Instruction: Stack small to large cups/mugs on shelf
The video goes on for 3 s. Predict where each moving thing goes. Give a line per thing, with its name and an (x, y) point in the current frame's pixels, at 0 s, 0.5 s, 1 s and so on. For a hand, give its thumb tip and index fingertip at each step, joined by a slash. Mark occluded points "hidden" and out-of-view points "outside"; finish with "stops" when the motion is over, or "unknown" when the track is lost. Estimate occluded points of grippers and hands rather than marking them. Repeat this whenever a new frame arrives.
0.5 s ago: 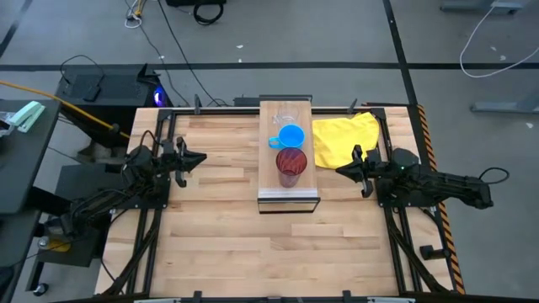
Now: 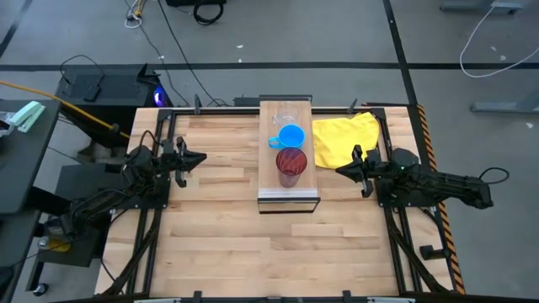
human hand: outside outside outside (5, 286)/(6, 295) (5, 282)/(8, 290) (4, 278)/(9, 284) (4, 276)/(10, 281)

